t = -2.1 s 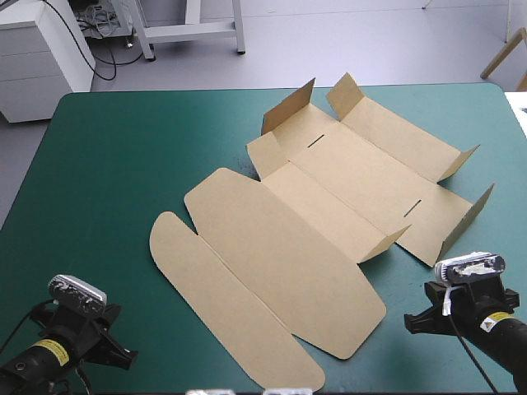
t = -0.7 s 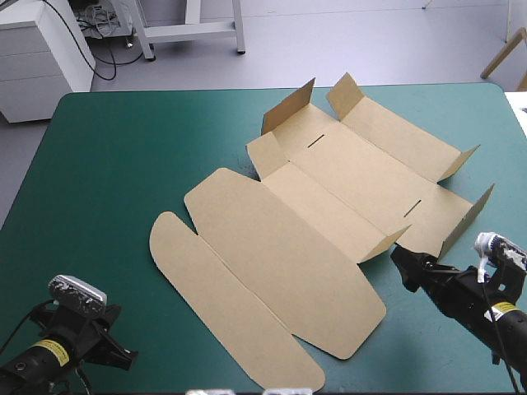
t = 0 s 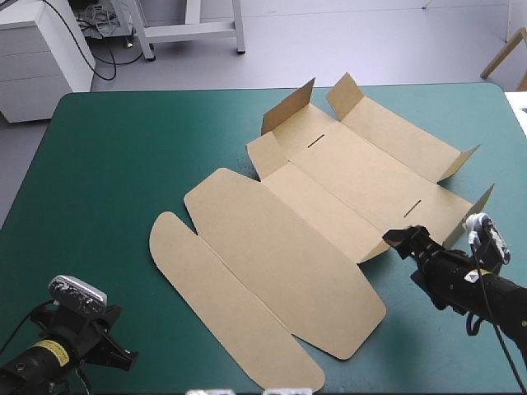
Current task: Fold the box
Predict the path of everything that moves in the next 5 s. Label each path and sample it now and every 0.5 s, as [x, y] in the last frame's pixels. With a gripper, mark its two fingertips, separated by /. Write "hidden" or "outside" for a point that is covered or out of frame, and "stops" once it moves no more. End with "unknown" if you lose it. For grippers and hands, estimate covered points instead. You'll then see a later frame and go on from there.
brown cardboard box: [317, 225] [317, 225] [317, 225] [316, 223] [315, 226] [314, 228] [308, 232] [292, 239] [285, 254] stops
left gripper: [105, 321]/[115, 328] [105, 321]/[115, 328] [105, 321]/[115, 328] [105, 321]/[115, 328] [107, 320]/[116, 327] [108, 320]/[118, 326] [109, 318]/[119, 325] [110, 315]/[119, 322] [110, 313]/[120, 320] [111, 305]/[121, 312] [110, 288]/[119, 295]
right gripper: [405, 267]/[384, 236] [399, 268]/[379, 226] [388, 258]/[379, 240] [386, 250]/[383, 245] [385, 230]/[385, 226] [385, 209]/[386, 206] [372, 189]/[374, 186] [328, 175]/[331, 171] [296, 175]/[296, 171] [281, 178]/[281, 174] [279, 179]/[279, 175]

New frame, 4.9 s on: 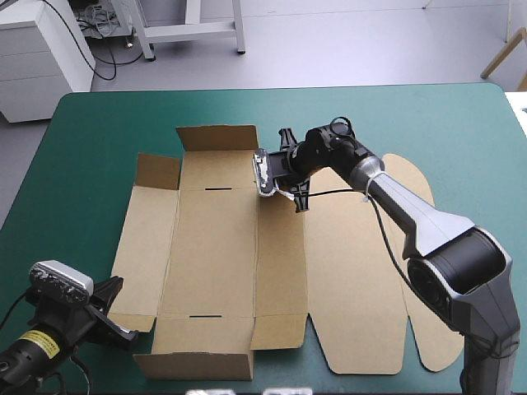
left gripper: [110, 288]/[119, 295] [110, 288]/[119, 295] [110, 288]/[119, 294] [111, 284]/[120, 290] [118, 282]/[126, 288] [125, 281]/[131, 286] [129, 264]/[134, 270] [129, 229]/[133, 237] [109, 222]/[111, 229] [85, 220]/[85, 226] [94, 241]/[84, 254]
right gripper: [279, 179]/[279, 175] [277, 179]/[277, 174] [285, 175]/[296, 148] [306, 164]/[331, 138] [339, 193]/[363, 170] [372, 222]/[396, 203] [393, 245]/[416, 227] [398, 260]/[419, 241] stops

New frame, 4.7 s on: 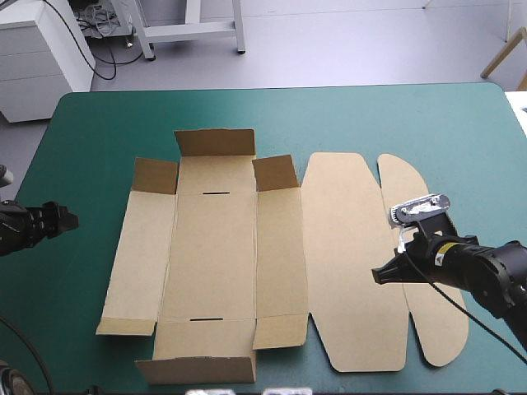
brown cardboard box: [284, 258] [284, 258] [284, 258] [284, 258] [287, 257] [292, 255] [292, 255] [291, 254] [289, 255] [291, 264] [294, 273]
left gripper: [77, 219]/[77, 225] [102, 251]/[87, 266] [127, 274]/[106, 293] [153, 285]/[137, 300] [158, 284]/[145, 295] [160, 271]/[149, 285] [161, 265]/[153, 278] [159, 267]/[156, 272] [160, 256]/[159, 261] [196, 217]/[195, 222] [231, 178]/[230, 184]
right gripper: [396, 258]/[417, 239] [396, 258]/[417, 239] [396, 258]/[416, 238] [396, 258]/[416, 238] [396, 258]/[415, 238] [396, 257]/[415, 238] [394, 257]/[414, 237] [396, 250]/[416, 232] [404, 231]/[421, 221] [417, 227]/[431, 219] [429, 223]/[440, 217]

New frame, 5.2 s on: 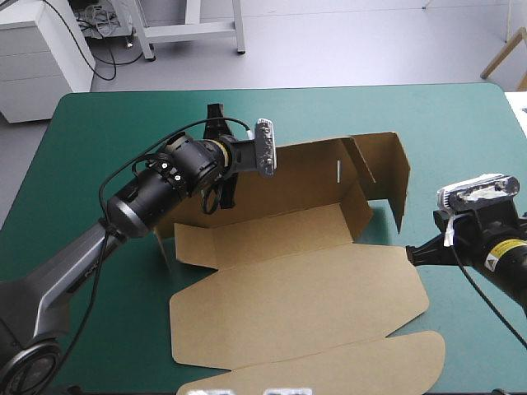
brown cardboard box: [295, 276] [286, 280] [278, 283] [278, 284] [278, 285] [278, 285] [278, 285] [278, 285] [276, 285] stops
left gripper: [247, 160]/[247, 166] [243, 169]/[243, 175] [240, 178]/[240, 183] [237, 183]/[237, 188] stops
right gripper: [435, 221]/[445, 216] [434, 220]/[444, 214] [434, 218]/[443, 213] [444, 185]/[452, 180] [409, 129]/[416, 125] [373, 105]/[379, 101] [359, 111]/[364, 108] [358, 136]/[363, 134] [361, 167]/[366, 164] [358, 185]/[361, 179] [356, 206]/[358, 200]

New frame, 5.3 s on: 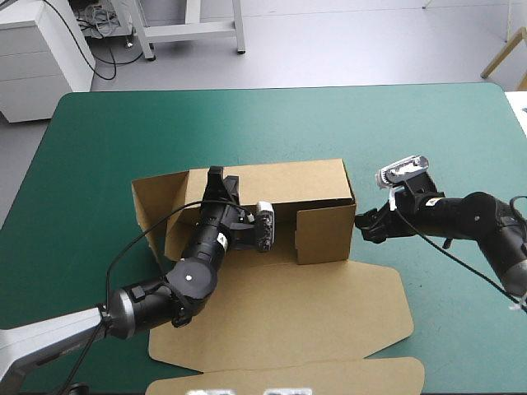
brown cardboard box: [273, 287] [273, 287] [273, 287] [270, 288] [268, 288] [269, 291] [271, 293] [279, 290] [304, 286] [306, 280] [306, 273]
left gripper: [237, 184]/[237, 189] [237, 184]/[237, 189] [237, 184]/[237, 189] [239, 182]/[239, 203] [241, 180]/[241, 217] [258, 184]/[256, 231] [276, 191]/[275, 244] [236, 186]/[253, 233] [142, 160]/[185, 194] [105, 160]/[150, 186] [76, 160]/[121, 179]
right gripper: [355, 223]/[357, 217] [345, 235]/[346, 229] [318, 234]/[318, 228] [324, 226]/[325, 220] [330, 219]/[333, 213] [333, 216]/[336, 210] [333, 215]/[337, 210] [340, 213]/[344, 208] [357, 211]/[362, 208] [356, 200]/[360, 197] [351, 187]/[355, 184]

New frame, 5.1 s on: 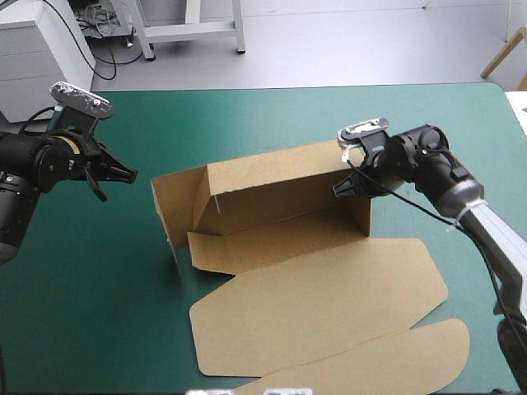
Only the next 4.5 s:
brown cardboard box: [306, 272] [306, 264] [307, 255] [307, 249] [307, 248] [306, 246] [306, 246] [306, 246] [315, 254] [356, 217]
right gripper: [350, 185]/[355, 183] [349, 164]/[354, 161] [347, 143]/[353, 140] [342, 136]/[348, 134] [332, 150]/[337, 149] [323, 167]/[329, 165] [320, 164]/[350, 154] [322, 165]/[346, 157] [331, 165]/[340, 161] [403, 120]/[409, 117]

